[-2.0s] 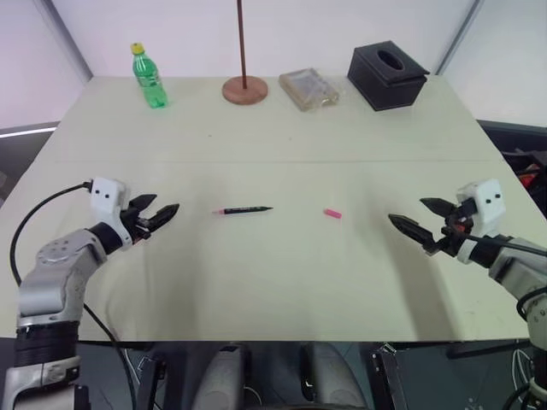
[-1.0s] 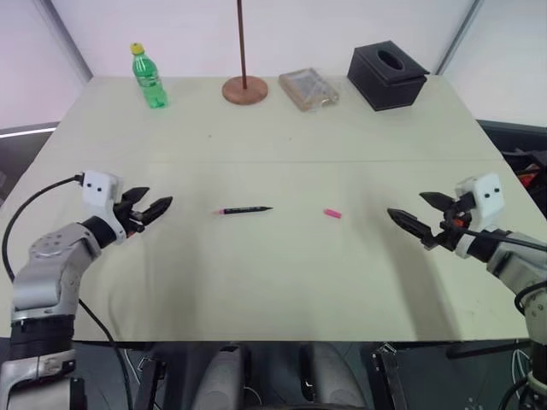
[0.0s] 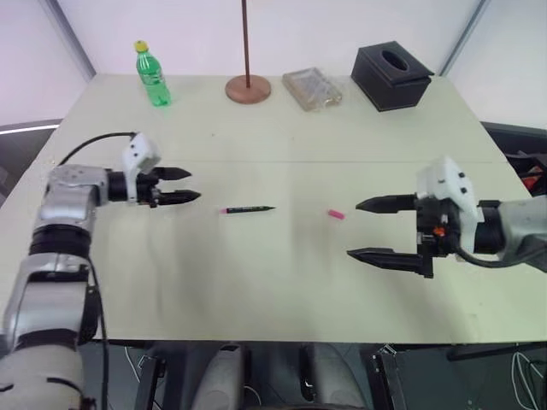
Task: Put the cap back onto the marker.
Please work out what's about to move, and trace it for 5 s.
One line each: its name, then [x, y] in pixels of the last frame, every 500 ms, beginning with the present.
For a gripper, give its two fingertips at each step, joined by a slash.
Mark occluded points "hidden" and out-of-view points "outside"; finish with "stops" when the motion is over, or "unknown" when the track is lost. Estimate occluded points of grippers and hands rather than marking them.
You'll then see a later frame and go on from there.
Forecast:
black marker: [244, 210] [244, 210] [244, 210] [244, 210] [244, 209] [234, 194] [221, 174] [206, 185] [207, 187] [202, 191] [208, 187]
left gripper: [192, 174]/[202, 195] [233, 183]/[239, 203] [250, 201]/[254, 222] [256, 199]/[262, 220] [261, 206]/[263, 211] [253, 191]/[256, 197] [244, 173]/[246, 179] [231, 182]/[232, 189] [231, 186]/[232, 192] [228, 189]/[229, 196] [234, 185]/[235, 192]
right gripper: [355, 207]/[346, 252] [357, 210]/[346, 252] [361, 210]/[347, 250] [361, 208]/[345, 249] [363, 201]/[345, 240] [356, 195]/[340, 229] [348, 187]/[332, 216] [343, 201]/[328, 228] [340, 207]/[327, 229] [338, 211]/[331, 220] [337, 210]/[333, 216]

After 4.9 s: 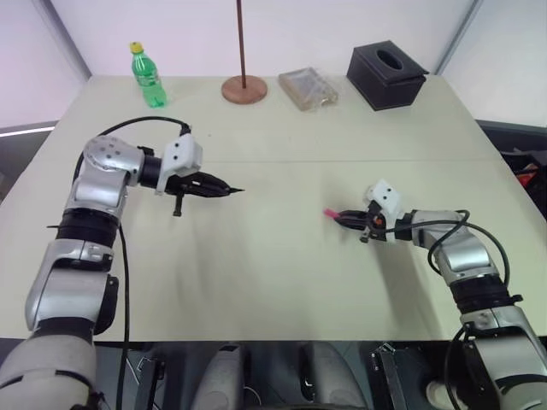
black marker: [204, 189] [224, 178] [258, 177] [261, 178] [261, 180] [264, 183] [267, 186] [269, 185] [266, 178] [263, 181] [262, 186]
pink marker cap: [332, 214] [331, 198] [316, 190] [314, 189] [315, 188] [314, 188] [310, 190] [307, 189] [304, 182] [303, 188] [300, 194]
left gripper: [230, 187]/[231, 194] [250, 177]/[251, 184] [282, 176]/[283, 183] [285, 177]/[285, 185] [284, 179]/[284, 186] [287, 183]/[287, 190] [290, 186]/[290, 192] [292, 184]/[292, 191] [289, 177]/[289, 185] [287, 182]/[287, 190] [286, 187]/[285, 195]
right gripper: [338, 214]/[333, 219] [336, 196]/[333, 203] [322, 187]/[318, 196] [319, 186]/[316, 194] [320, 185]/[317, 194] [319, 185]/[316, 194] [317, 187]/[313, 195] [315, 186]/[311, 194] [312, 180]/[308, 188] [309, 184]/[306, 193] [307, 190]/[303, 199]

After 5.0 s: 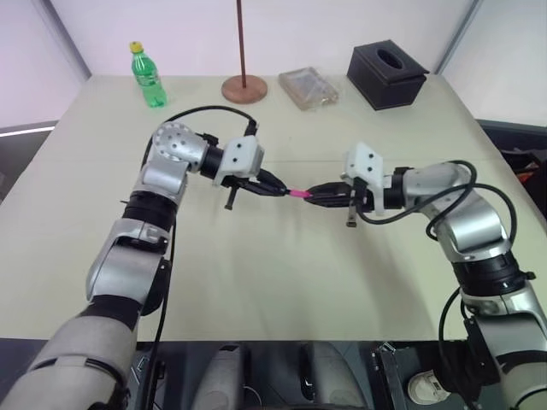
black marker: [262, 186] [262, 184] [261, 187] [263, 180] [265, 176] [266, 178] [271, 181] [241, 171] [176, 189] [141, 206] [138, 210]
pink marker cap: [300, 194] [299, 190] [298, 194] [301, 186] [303, 181] [304, 184] [307, 185] [274, 165] [199, 173] [157, 186] [154, 188]
left gripper: [286, 187]/[285, 195] [288, 184]/[288, 191] [287, 187]/[287, 195] [290, 180]/[290, 187] [292, 176]/[292, 183] [293, 178]/[293, 185] [297, 180]/[296, 187] [263, 164]/[265, 171] [191, 175]/[195, 180] [146, 178]/[168, 186] [143, 167]/[175, 181]
right gripper: [307, 190]/[303, 199] [305, 186]/[303, 195] [304, 190]/[302, 199] [307, 183]/[304, 191] [309, 178]/[306, 186] [310, 180]/[307, 188] [309, 161]/[303, 187] [351, 138]/[338, 160] [369, 142]/[352, 161] [369, 156]/[352, 174] [373, 157]/[356, 174]

